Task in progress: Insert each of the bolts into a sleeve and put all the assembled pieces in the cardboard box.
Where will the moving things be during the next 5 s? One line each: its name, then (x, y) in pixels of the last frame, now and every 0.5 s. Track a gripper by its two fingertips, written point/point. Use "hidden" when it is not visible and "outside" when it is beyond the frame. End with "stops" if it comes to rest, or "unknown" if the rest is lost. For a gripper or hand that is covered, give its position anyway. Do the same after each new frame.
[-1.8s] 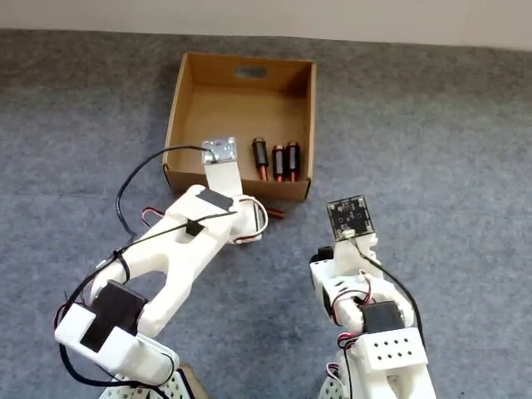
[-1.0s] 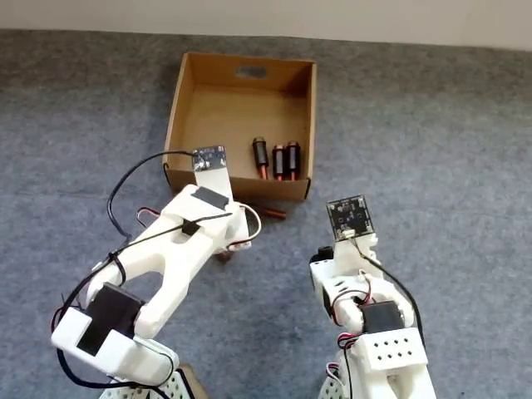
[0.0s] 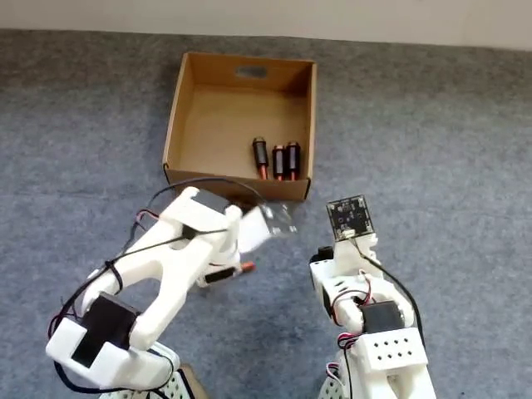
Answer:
copper bolt: (228, 274) (235, 287) (235, 287) (236, 281) (231, 269) (230, 267) (230, 266) (230, 261) stops
left gripper: (214, 261)/(220, 274) (223, 268)/(226, 283) (209, 270)/(224, 278) (218, 273)/(235, 277) (205, 258)/(222, 259) (205, 255)/(222, 253) (211, 267)/(229, 265) (209, 256)/(226, 249) (208, 252)/(225, 243) stops

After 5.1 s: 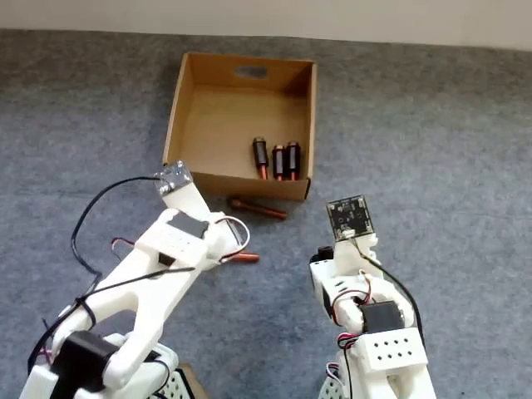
copper bolt: (230, 258) (230, 258) (230, 257) (230, 251) (205, 267) (200, 271) (193, 280) (201, 278) (212, 267) (215, 267) (221, 267)
left gripper: (208, 251)/(224, 244) (206, 255)/(223, 249) (208, 254)/(224, 246) (206, 251)/(223, 242) (187, 255)/(202, 246) (183, 261)/(199, 254) (181, 262)/(198, 259) (200, 260)/(215, 267) (208, 254)/(222, 263) (210, 250)/(227, 259) (214, 248)/(237, 261)

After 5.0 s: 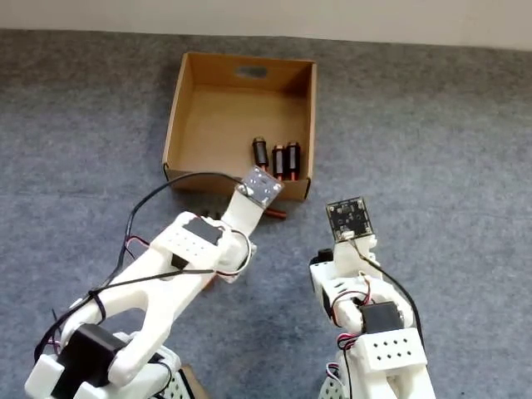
copper bolt: (221, 267) (223, 268) (225, 270) (223, 270) (222, 269) (222, 269) (222, 269) hidden hidden (206, 160) (278, 135)
black sleeve: (325, 258) (325, 258) (325, 263) (324, 276) hidden hidden hidden hidden (330, 237) (331, 197) (335, 184)
left gripper: (214, 248)/(237, 261) (221, 250)/(242, 263) (226, 252)/(243, 262) (227, 252)/(240, 262) (227, 253)/(239, 261) (227, 253)/(239, 261) (227, 253)/(239, 261) (223, 241)/(235, 249) (218, 226)/(231, 234) (203, 158)/(223, 163) (273, 117)/(296, 125)
right gripper: (318, 261)/(333, 258) (318, 261)/(333, 258) (317, 266)/(333, 263) (317, 279)/(332, 275) (319, 296)/(334, 293) (317, 297)/(332, 294) (315, 296)/(330, 291) (318, 270)/(334, 266) (321, 239)/(339, 235) (322, 196)/(341, 195) (324, 183)/(345, 182)

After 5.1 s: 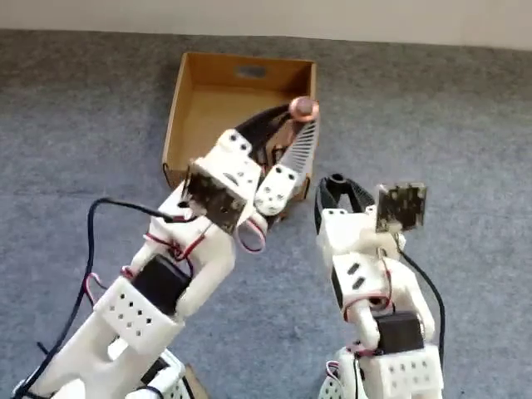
copper bolt: (296, 129) (341, 149) (345, 141) (350, 138) (359, 149) (358, 153) (346, 164) (335, 175) (335, 190) (332, 192) (335, 188)
left gripper: (292, 110)/(315, 119) (338, 127)/(362, 141) (343, 121)/(365, 132) (349, 119)/(371, 128) (359, 131)/(380, 140) (358, 135)/(377, 144) (345, 149)/(364, 157) (333, 163)/(351, 170) (305, 164)/(332, 173) (190, 169)/(227, 175) (121, 235)/(154, 234)

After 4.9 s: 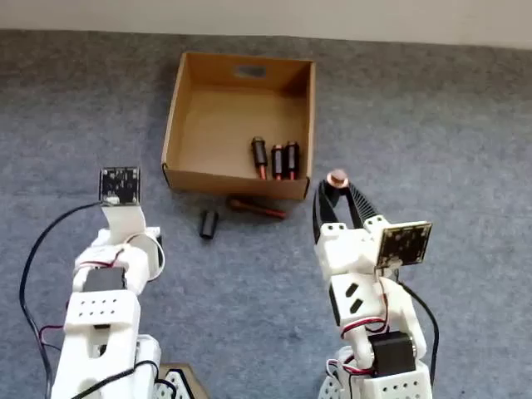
copper bolt: (332, 194) (351, 163) (285, 107) (232, 121) (223, 142) (244, 148) hidden hidden hidden hidden hidden
black sleeve: (335, 187) (355, 155) (285, 100) (231, 114) (222, 136) (243, 142) hidden hidden hidden hidden hidden
left gripper: (121, 233)/(153, 233) (125, 243)/(156, 241) (125, 243)/(156, 241) (125, 243)/(156, 241) (125, 243)/(156, 241) (125, 243)/(156, 241) (125, 243)/(156, 241) (125, 243)/(156, 241) (121, 244)/(152, 241) (112, 248)/(142, 241) (103, 251)/(132, 241)
right gripper: (323, 184)/(347, 184) (342, 147)/(372, 148) (274, 97)/(296, 98) (222, 116)/(241, 114) (215, 138)/(231, 136) (236, 144)/(252, 143) (240, 149)/(258, 148) (239, 154)/(259, 153) (239, 162)/(261, 161) (241, 175)/(264, 174) (244, 188)/(267, 186)

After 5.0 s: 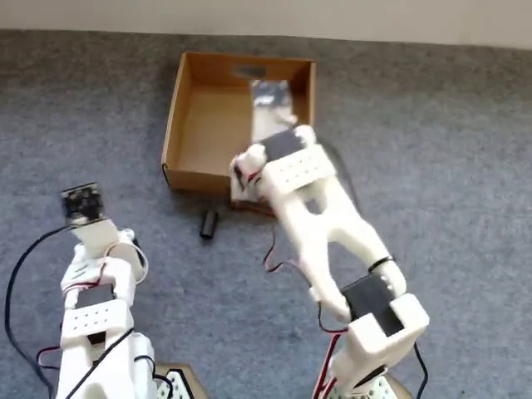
black sleeve: (209, 224) hidden hidden hidden (309, 222) hidden hidden hidden (349, 249) (347, 253) (347, 254)
left gripper: (103, 251)/(132, 241) (86, 264)/(109, 245) (86, 264)/(109, 245) (86, 264)/(109, 245) (88, 264)/(111, 244) (88, 263)/(111, 244) (88, 263)/(111, 244) (93, 258)/(117, 241) (115, 228)/(147, 224) (169, 210)/(202, 216) (192, 208)/(222, 212)
right gripper: (244, 188)/(267, 186) (197, 234)/(219, 229) (197, 232)/(219, 226) (217, 226)/(233, 222) (292, 222)/(308, 221) (315, 242)/(331, 240) (331, 265)/(346, 262) (340, 267)/(355, 264) (341, 253)/(358, 251) stops

